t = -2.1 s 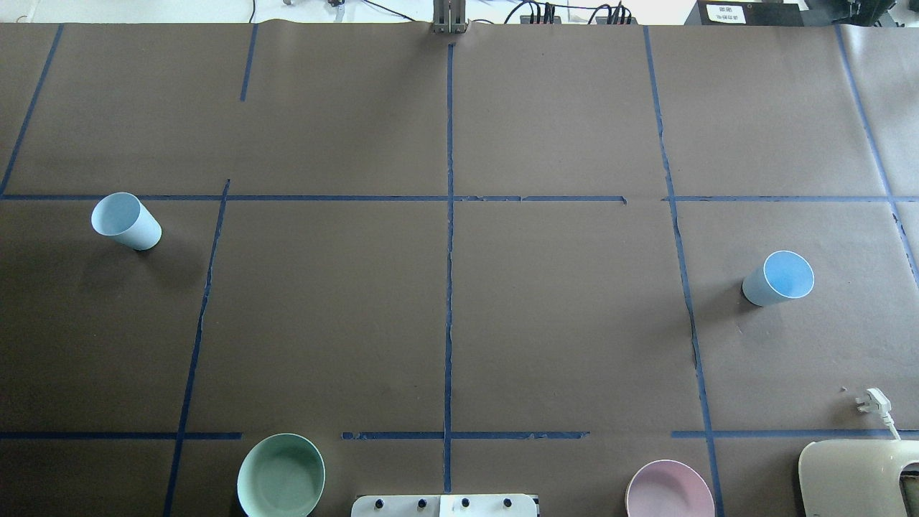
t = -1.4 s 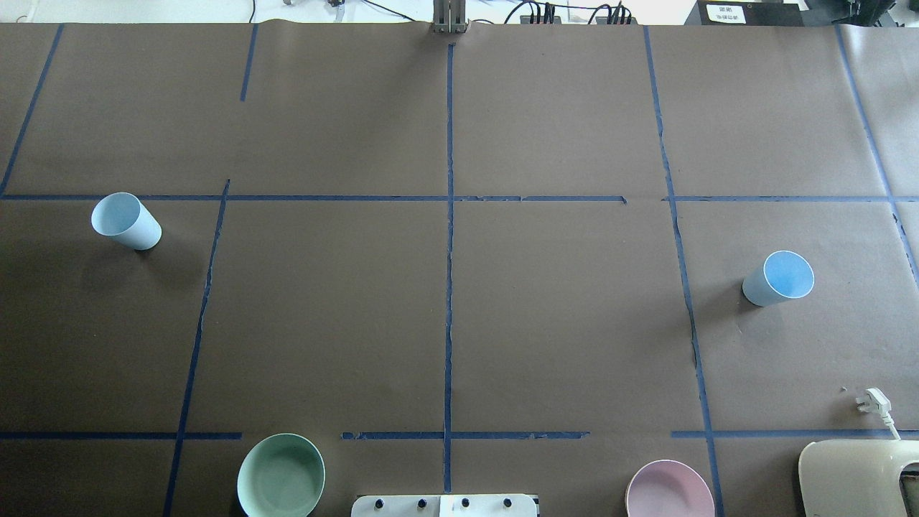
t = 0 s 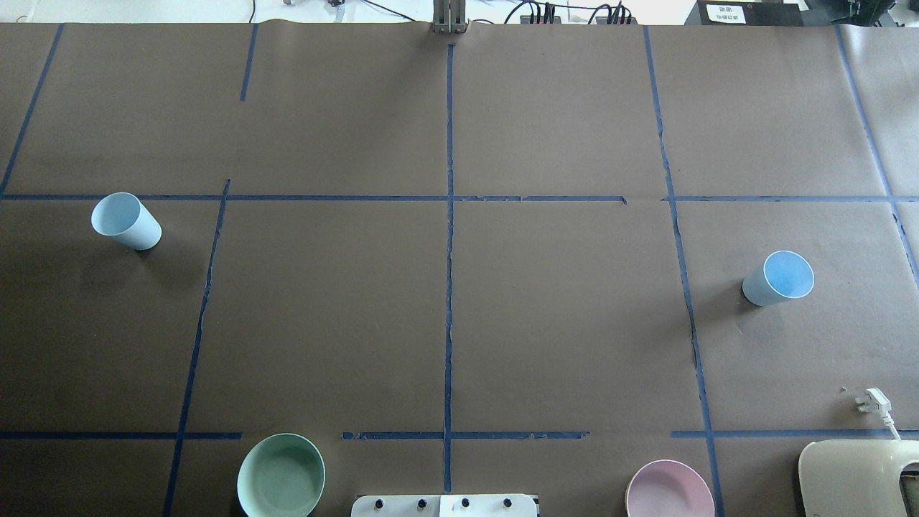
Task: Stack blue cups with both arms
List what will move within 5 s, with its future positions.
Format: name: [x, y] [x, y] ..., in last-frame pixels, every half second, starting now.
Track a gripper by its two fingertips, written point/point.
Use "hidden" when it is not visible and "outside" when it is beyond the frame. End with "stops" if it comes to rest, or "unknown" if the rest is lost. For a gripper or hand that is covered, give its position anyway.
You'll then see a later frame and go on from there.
light blue cup: [126, 221] [126, 221] [126, 221] [126, 221] [126, 221] [126, 221] [126, 221] [128, 219] [136, 210] [213, 188] [351, 209]
robot's left gripper: outside outside outside/[12, 197] [11, 195]/[70, 190] [49, 206]/[104, 201] [62, 217]/[116, 213] [76, 224]/[126, 221] [95, 226]/[120, 224] [110, 217]/[112, 217] [177, 183]/[179, 183] [337, 215]/[339, 215]

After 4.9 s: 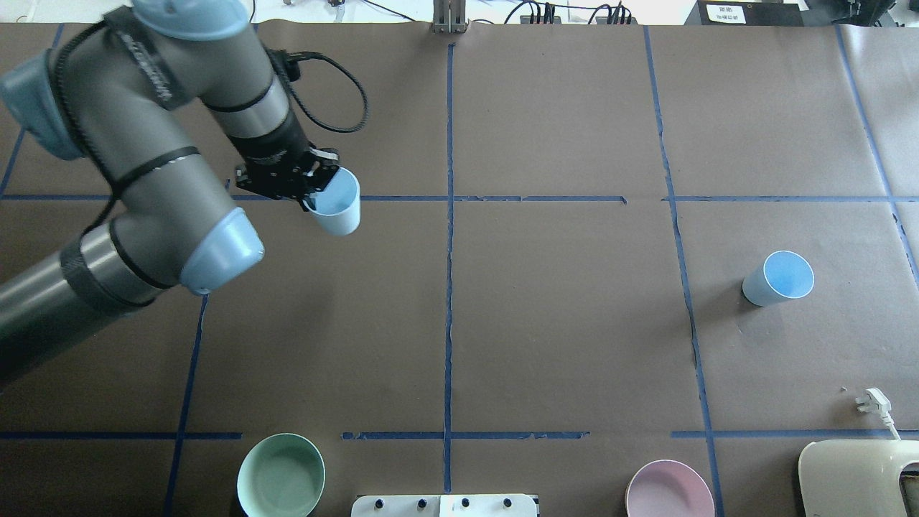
light blue cup: [333, 201] [422, 242] [446, 258] [451, 264] stops
robot's left gripper: [305, 206]/[307, 205] [403, 247]/[405, 247] [423, 266]/[424, 265] [425, 269]/[427, 269] [410, 269]/[448, 262] [383, 247]/[444, 233] [329, 222]/[394, 208] [307, 209]/[373, 194] [300, 208]/[366, 192] [292, 211]/[359, 195] [289, 209]/[356, 193]
robot's right gripper: outside outside outside outside outside [868, 195]/outside [800, 220]/[853, 228] [779, 242]/[828, 251] [794, 264]/[844, 272] [778, 276]/[828, 281] [781, 280]/[815, 284]

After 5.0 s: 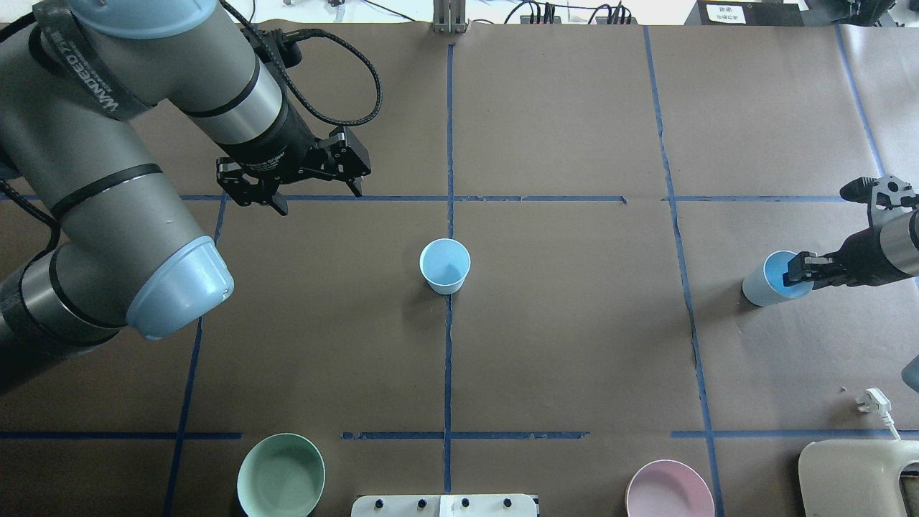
blue cup: [778, 279] [774, 272] [756, 239] [647, 195] [509, 236] [465, 243] [427, 248] [435, 248] [440, 250] [445, 263] [445, 263]
robot's left gripper: [288, 209]/[355, 193] [259, 202]/[327, 184] [165, 181]/[235, 175] [63, 175]/[132, 185] [21, 163]/[90, 175] outside/[46, 185] outside/[27, 181] outside/[27, 181] outside/[28, 180] outside/[28, 181] outside/[11, 179]
robot's right gripper: [783, 280]/[813, 284] [791, 282]/[793, 282] [771, 243]/[772, 244] [665, 196]/[667, 196] [525, 245]/[527, 245] [459, 252]/[461, 253] [453, 251]/[455, 252] [463, 251]/[465, 252] [465, 248]/[469, 249] [446, 240]/[492, 251] [484, 214]/[547, 229]

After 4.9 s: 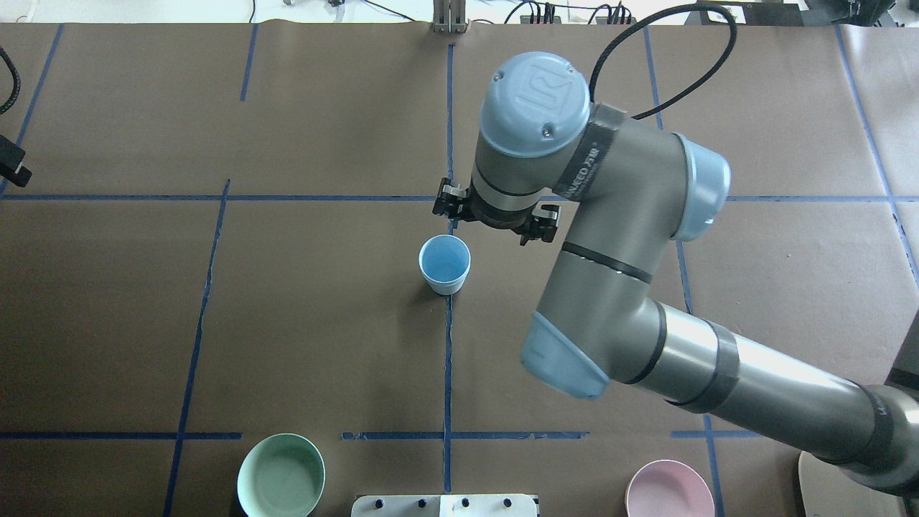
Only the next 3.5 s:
robot's left gripper: outside/[20, 179] outside outside outside outside stops
robot's right gripper: [462, 223]/[524, 237] [614, 192]/[679, 195] [786, 177]/[851, 169] outside outside outside outside outside

